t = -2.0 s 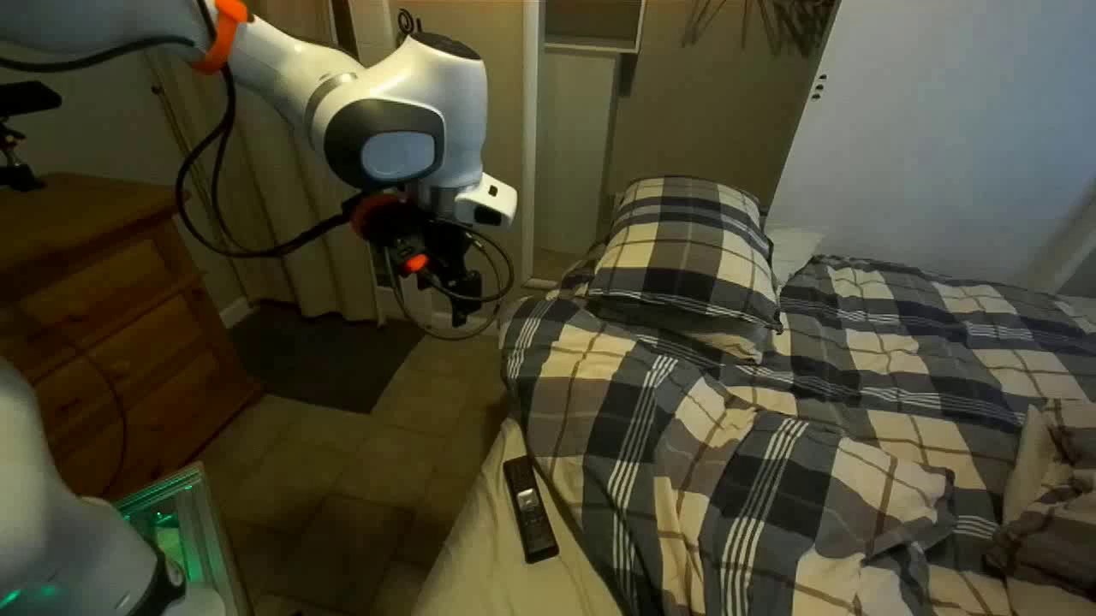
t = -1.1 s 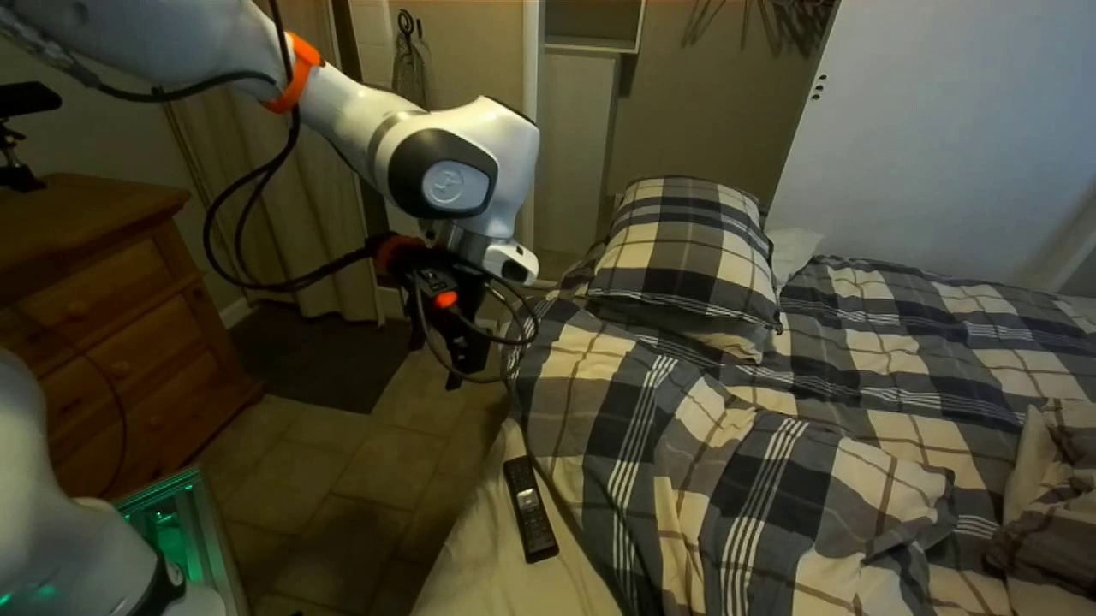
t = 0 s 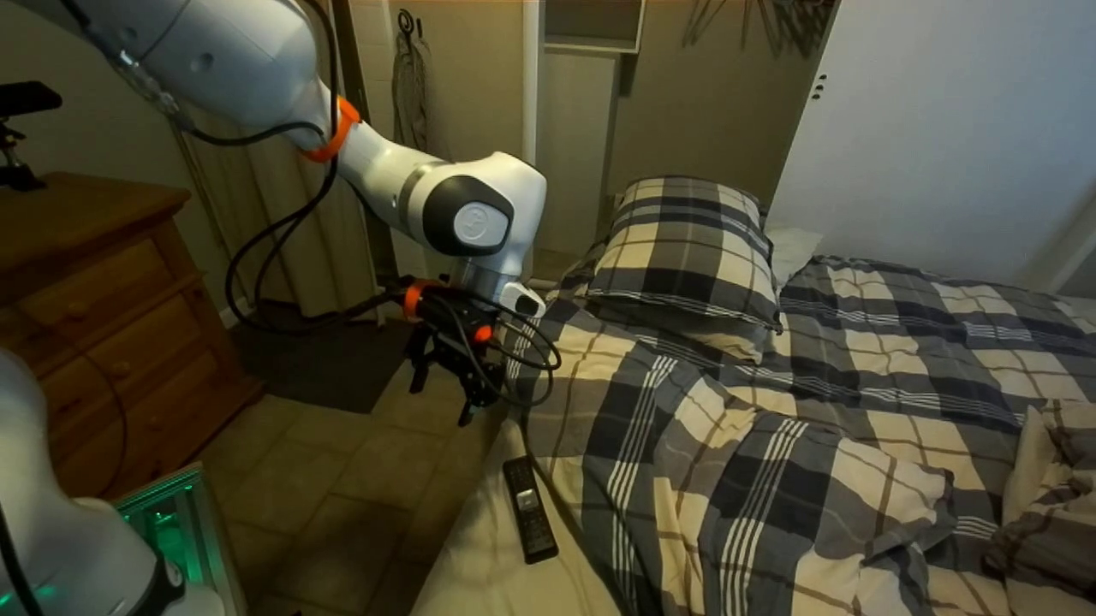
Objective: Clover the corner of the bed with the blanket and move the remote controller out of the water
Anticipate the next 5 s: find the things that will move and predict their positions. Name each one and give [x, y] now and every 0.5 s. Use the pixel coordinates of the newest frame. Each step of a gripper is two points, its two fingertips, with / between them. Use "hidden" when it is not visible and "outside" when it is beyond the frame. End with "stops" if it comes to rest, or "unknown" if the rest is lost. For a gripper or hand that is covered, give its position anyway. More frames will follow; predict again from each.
gripper: [465, 424]/[421, 395] [465, 424]/[421, 395] [466, 425]/[421, 395] [485, 440]/[437, 424] [511, 443]/[463, 429] [510, 442]/[462, 429] [516, 474]/[461, 470] [547, 485]/[494, 490] [557, 486]/[507, 490] [553, 501]/[509, 504] [549, 506]/[520, 509]

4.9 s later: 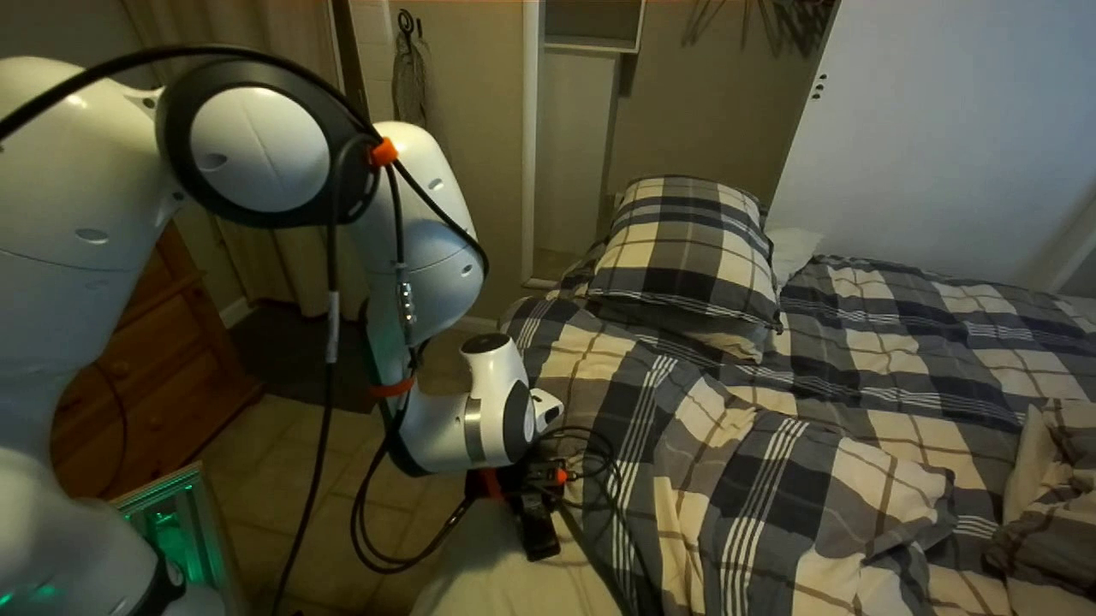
black remote controller: [533, 508] [534, 508] [522, 520] [509, 533] [504, 539] stops
gripper: [549, 507]/[519, 509] [551, 505]/[522, 508] [532, 510]/[502, 513] [525, 516]/[492, 518] [553, 503]/[504, 505] [533, 505]/[480, 507] [528, 530]/[490, 531] [523, 535]/[495, 536] [522, 533]/[492, 534] [527, 552]/[491, 550] [538, 537]/[484, 537]

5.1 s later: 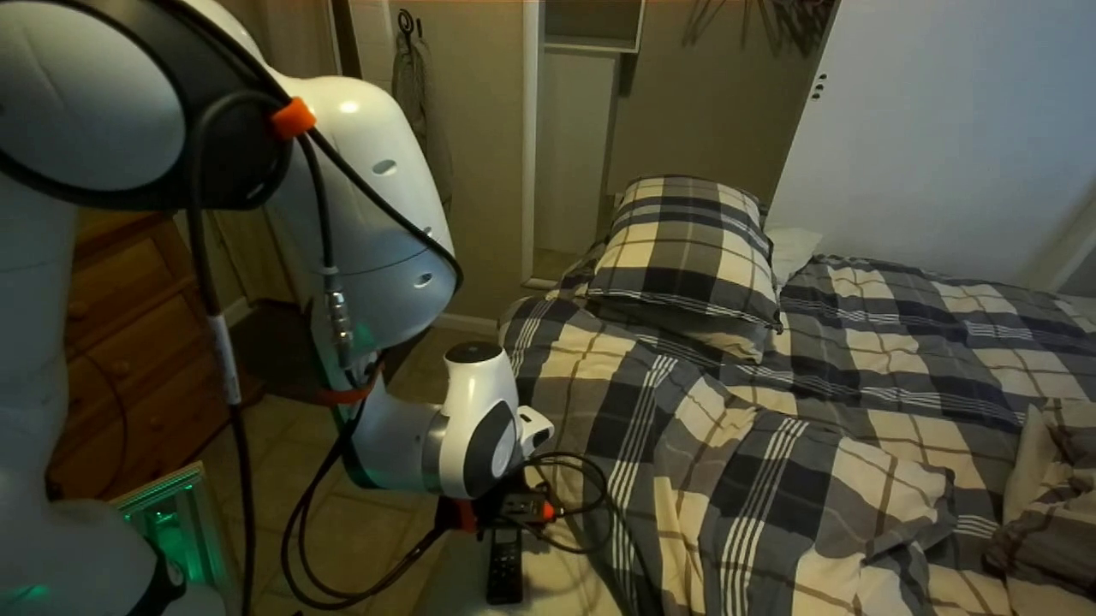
black remote controller: [505, 546] [505, 546] [509, 546] [515, 521] [535, 504] [539, 503] [619, 466] [678, 395] [697, 359] [714, 342] [715, 344]
gripper: [537, 535]/[484, 536] [533, 534]/[487, 534] [527, 536]/[498, 536] [534, 513]/[504, 514] [561, 486]/[529, 489] [560, 492]/[528, 494] [640, 454]/[606, 458] [697, 375]/[664, 386] [705, 337]/[676, 352] [719, 324]/[693, 340] [718, 328]/[692, 343]

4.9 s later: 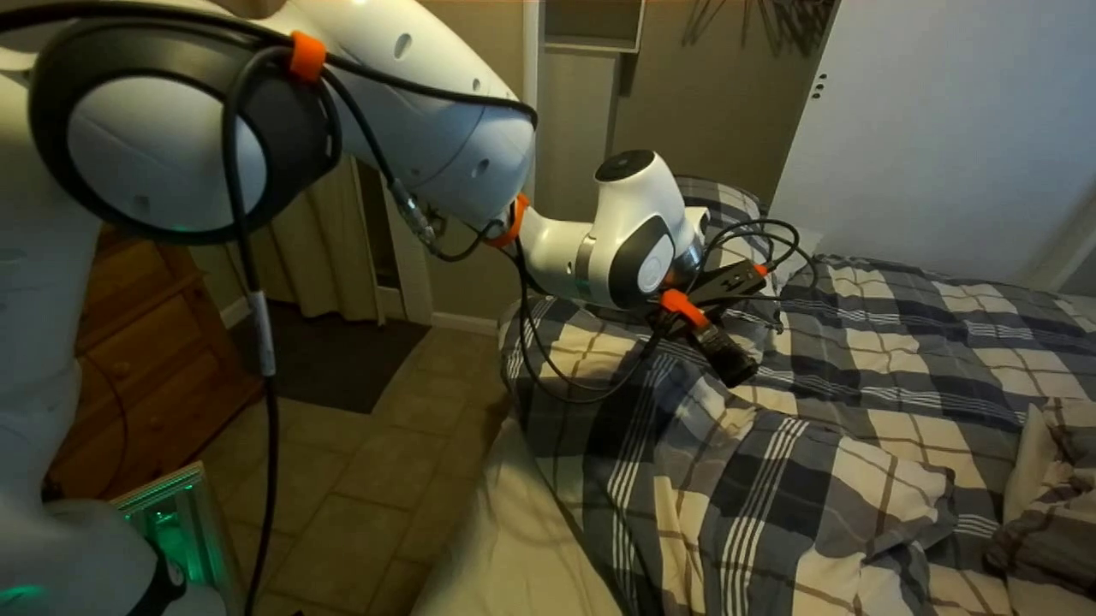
black remote controller: [714, 346] [722, 331] [725, 323] [723, 325] [713, 347] [704, 368] [700, 377] stops
gripper: [718, 328]/[692, 343] [719, 316]/[697, 335] [712, 299]/[696, 321] [718, 288]/[697, 322] [723, 293]/[695, 330] [709, 333]/[669, 355] [700, 375]/[655, 384] [687, 401]/[646, 401] [669, 413]/[653, 411] [666, 395]/[665, 395] [642, 382]/[641, 382]

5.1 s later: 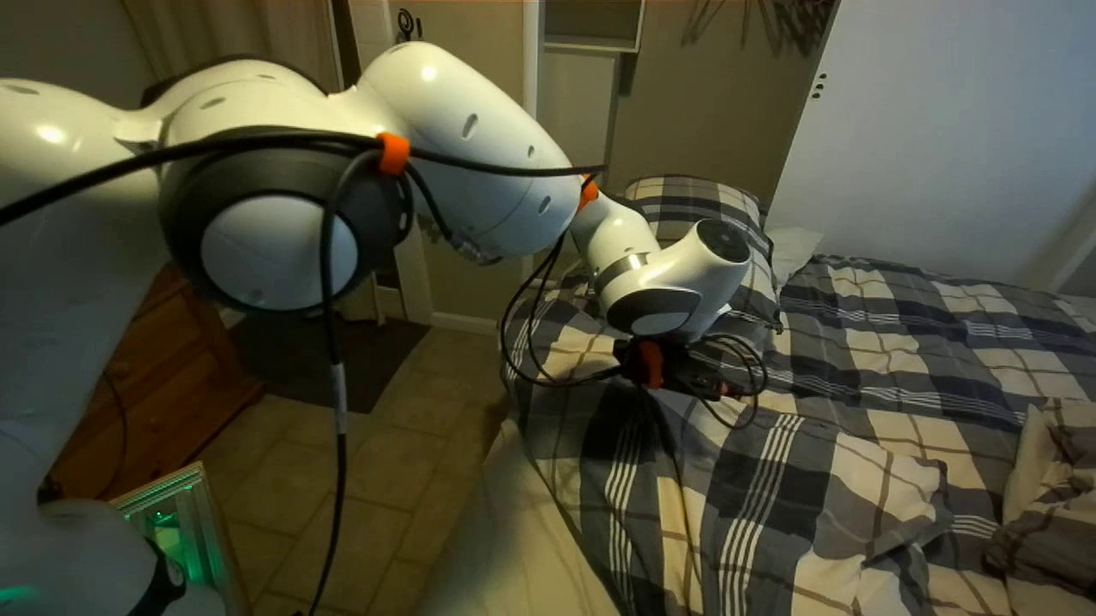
plaid blanket: [786, 445] [781, 447] [773, 449] [767, 451] [765, 452] [761, 454] [755, 457] [751, 459] stops
gripper: [637, 384]/[636, 384] [584, 411]/[583, 411] [525, 443]/[524, 442] [490, 457]/[490, 457] [491, 458]/[491, 457] [476, 454]/[476, 453] [420, 477]/[420, 476] [388, 503]/[388, 502] [381, 511]/[380, 510] [386, 494]/[377, 477] [342, 400]/[323, 376]

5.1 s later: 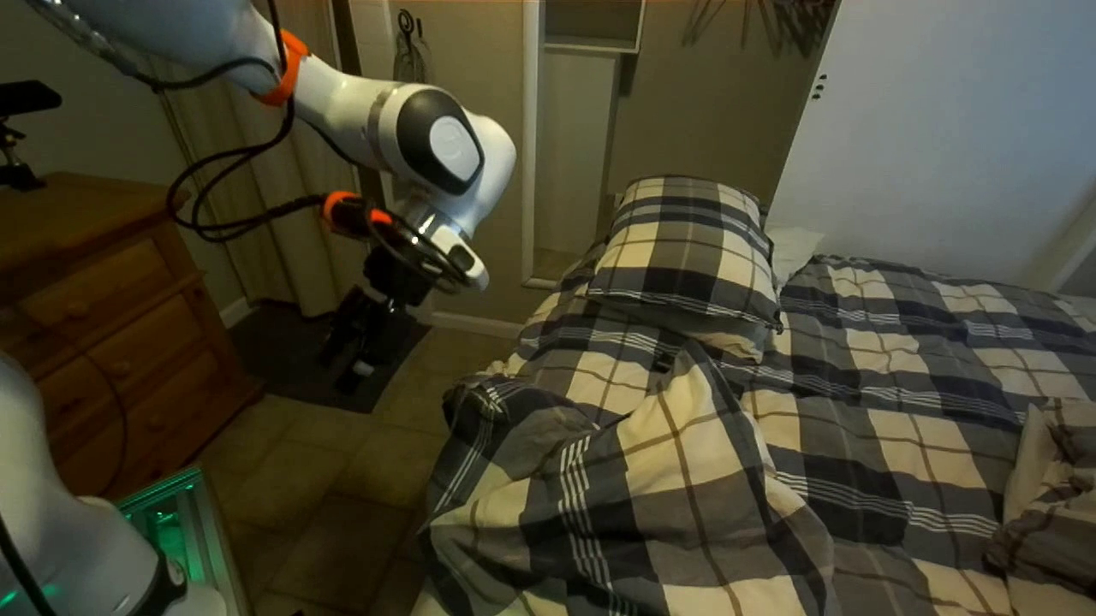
gripper: [346, 391]/[326, 370] [358, 385]/[336, 367] [411, 387]/[391, 376] [493, 362]/[469, 351] [554, 367]/[522, 355] [596, 375]/[558, 363] [664, 385]/[625, 366] [680, 397]/[644, 376] [689, 404]/[664, 392] [662, 435]/[658, 432] [579, 492]/[578, 490]

